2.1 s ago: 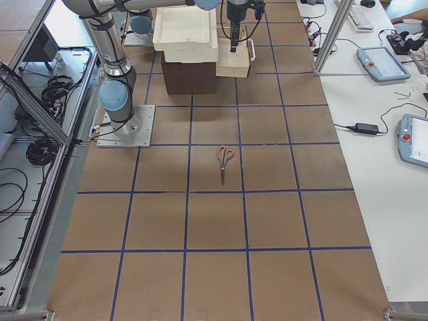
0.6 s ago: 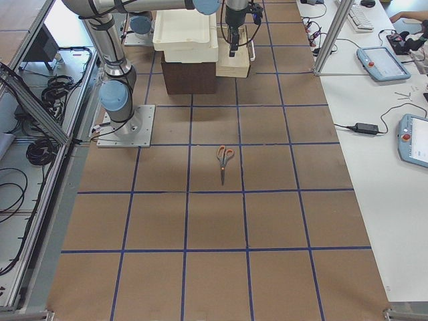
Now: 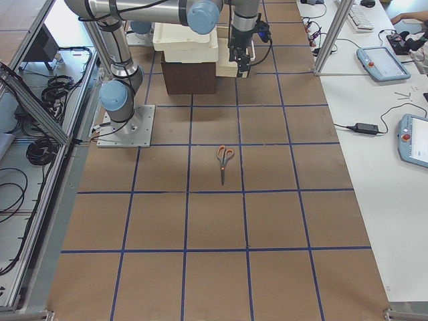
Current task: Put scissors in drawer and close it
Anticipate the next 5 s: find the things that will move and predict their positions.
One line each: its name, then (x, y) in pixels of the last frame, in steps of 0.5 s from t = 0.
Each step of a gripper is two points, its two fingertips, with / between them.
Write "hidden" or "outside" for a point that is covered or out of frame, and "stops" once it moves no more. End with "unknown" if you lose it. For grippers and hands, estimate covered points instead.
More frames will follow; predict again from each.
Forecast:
orange-handled scissors: (225, 162) (225, 162) (225, 162) (225, 162) (225, 162) (225, 162) (225, 163) (225, 163) (225, 163) (227, 161) (233, 139)
robot's right gripper: (232, 61)/(239, 76) (229, 93)/(243, 107) (223, 130)/(243, 138) (215, 152)/(235, 152) (216, 157)/(235, 155) (217, 159)/(236, 158) (216, 161)/(235, 160) (217, 163)/(235, 162) (218, 164)/(231, 164) (222, 164)/(229, 163) (234, 153)/(242, 152)

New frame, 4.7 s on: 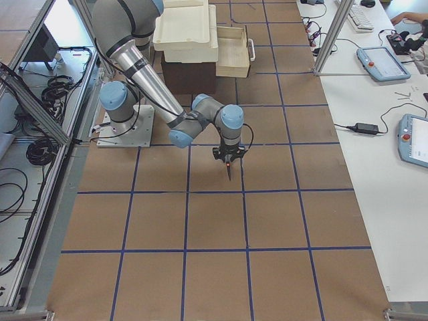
orange-handled scissors: (229, 159) (237, 120) (245, 82) (244, 53) (238, 40) (237, 38) (237, 41) (236, 44) (234, 46) (233, 48) (232, 50)
robot's right gripper: (224, 161)/(232, 161) (243, 136)/(251, 135) (248, 86)/(256, 86) (241, 50)/(248, 51) (234, 40)/(241, 40) (234, 41)/(240, 40) (235, 45)/(242, 44) (233, 46)/(239, 46) (230, 49)/(236, 49) (230, 50)/(236, 50) (228, 52)/(235, 52)

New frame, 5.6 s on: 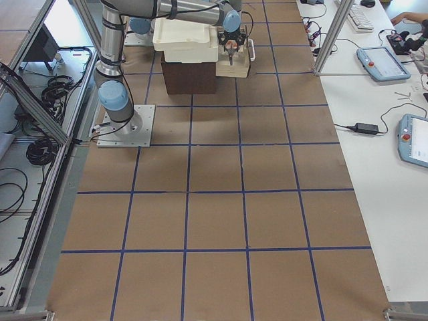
wooden drawer with white handle: (233, 51) (233, 51) (233, 51) (233, 51) (233, 51) (233, 51) (232, 51) (230, 50) (227, 50) stops
robot's left gripper: outside outside outside (259, 3)/(259, 8) (259, 21)/(262, 26) (253, 29)/(257, 35) (246, 29)/(250, 34) (242, 26)/(246, 32) (236, 23)/(240, 29) (232, 24)/(236, 30) (234, 21)/(238, 27)
robot's right gripper: (226, 50)/(237, 51) (232, 36)/(248, 36) (240, 37)/(259, 41) (240, 46)/(254, 56) (237, 40)/(245, 52) (234, 40)/(238, 53) (235, 43)/(238, 56) (239, 44)/(242, 57) (243, 43)/(245, 57) (244, 48)/(246, 62) (244, 49)/(245, 63)

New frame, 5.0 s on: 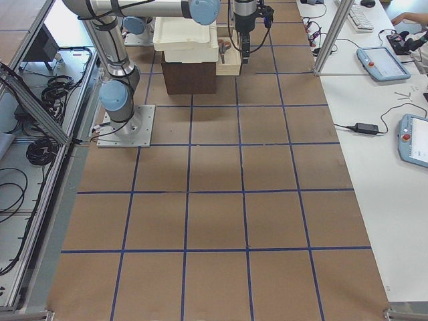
wooden drawer with white handle: (224, 50) (224, 50) (223, 50) (223, 50) (220, 49) (216, 50) (211, 50) (207, 50) (205, 50) stops
robot's left gripper: (235, 21)/(238, 27) (240, 24)/(244, 30) (238, 27)/(241, 33) (234, 28)/(237, 34) (231, 25)/(234, 32) (229, 25)/(232, 32) (225, 26)/(229, 33) (221, 26)/(224, 33) (219, 26)/(222, 33) (217, 26)/(220, 33) (221, 25)/(224, 32)
robot's right gripper: (244, 49)/(245, 63) (246, 52)/(248, 66) (246, 53)/(247, 67) (240, 44)/(243, 58) (237, 40)/(241, 53) (237, 40)/(241, 53) stops

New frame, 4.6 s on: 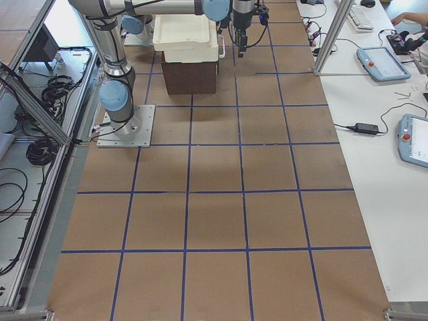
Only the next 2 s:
robot's left gripper: (216, 26)/(219, 33) (225, 24)/(228, 31) (240, 1)/(243, 10) outside outside

